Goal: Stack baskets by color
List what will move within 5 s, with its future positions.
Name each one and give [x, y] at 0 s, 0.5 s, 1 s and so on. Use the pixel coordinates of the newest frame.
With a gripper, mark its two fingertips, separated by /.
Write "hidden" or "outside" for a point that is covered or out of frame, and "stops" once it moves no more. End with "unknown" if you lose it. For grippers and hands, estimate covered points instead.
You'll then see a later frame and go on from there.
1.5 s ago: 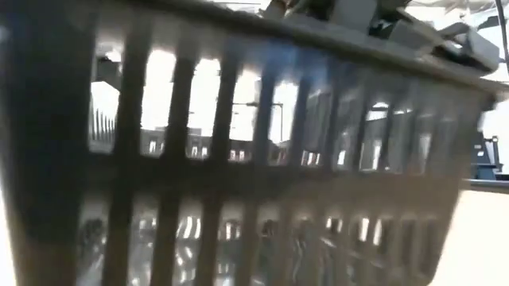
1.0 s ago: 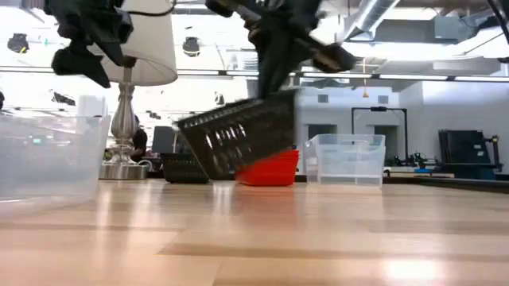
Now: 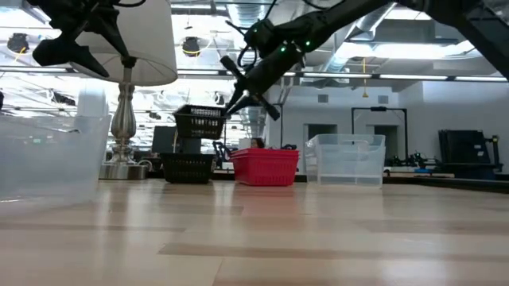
black slotted basket: [200, 122] [197, 129] [195, 135] [194, 143] [196, 154] [198, 164] stops
black slotted basket: [187, 168] [188, 168] [189, 168] [191, 168] [194, 168] stops
translucent plastic bin: [40, 164] [40, 164] [40, 164] [40, 164] [40, 164] [40, 164] [40, 164] [40, 164] [46, 165] [85, 164] [221, 156]
robot's left gripper: [110, 75]/[127, 57] [110, 75]/[128, 57] [110, 75]/[128, 58] [110, 75]/[128, 57] [110, 75]/[127, 57] [99, 74]/[115, 54] [30, 82]/[44, 60] [5, 92]/[9, 72] outside outside [207, 166]/[251, 110]
robot's right gripper: [222, 109]/[223, 110] [204, 123]/[205, 124] [215, 126]/[216, 127] [215, 126]/[218, 129] [214, 128]/[220, 133] [221, 84]/[228, 93] [259, 39]/[271, 49] outside/[324, 12] outside outside outside/[431, 1]

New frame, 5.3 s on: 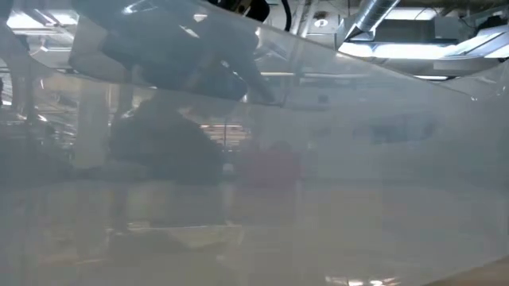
translucent plastic bin: [251, 159] [254, 151] [312, 149] [331, 157] [331, 157] [311, 156] [312, 136] [317, 43] [335, 87] [341, 103] [343, 118]
robot's left gripper: [228, 157]/[268, 101] [227, 156]/[266, 99] [230, 159]/[265, 112] [240, 81]/[259, 34] [198, 91]/[217, 55] [198, 94]/[214, 59] [176, 74]/[187, 42] [156, 42]/[165, 13] [157, 57]/[170, 33] [157, 62]/[171, 41] [157, 63]/[171, 42]
robot's right gripper: [471, 2]/[493, 26] [432, 131]/[452, 140] [340, 148]/[352, 148] [343, 67]/[355, 73] [368, 102]/[396, 109] [353, 175]/[396, 180] [359, 177]/[360, 177] [340, 80]/[340, 80] [351, 101]/[351, 101] [356, 114]/[356, 114] [357, 132]/[357, 132]

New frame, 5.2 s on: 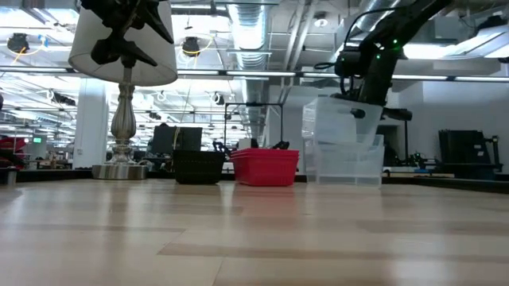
translucent plastic bin: [342, 124] [343, 127] [343, 127] [342, 129] [340, 131] [337, 133] [338, 136] [341, 145] stops
robot's left gripper: [157, 63]/[171, 43] [157, 63]/[171, 42] [157, 63]/[171, 42] [157, 63]/[171, 42] [157, 63]/[171, 42] [157, 63]/[171, 42] [157, 63]/[171, 43] [157, 63]/[171, 43] [155, 47]/[167, 26] outside outside
robot's right gripper: [356, 141]/[356, 141] [360, 140]/[360, 140] [359, 140]/[360, 140] [360, 140]/[361, 140] [357, 139]/[359, 140] [353, 138]/[358, 140] [353, 139]/[359, 141] [352, 141]/[369, 146] [345, 88]/[361, 97] outside/[358, 17] outside/[375, 3]

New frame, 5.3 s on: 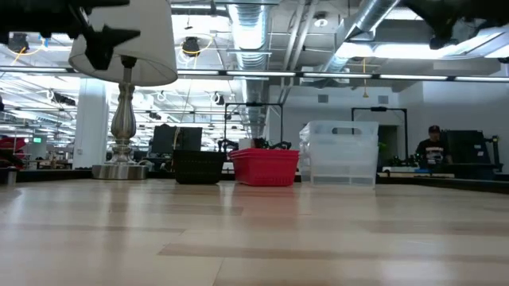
robot's left gripper: [139, 29]/[128, 1] [142, 62]/[131, 38] [142, 75]/[131, 53] [142, 76]/[131, 55] [141, 84]/[130, 64] stops
robot's right gripper: outside [421, 6]/[402, 33] [412, 35]/[396, 56] [404, 48]/[393, 65] [404, 53]/[393, 71] [404, 54]/[393, 72] [404, 62]/[393, 79] stops

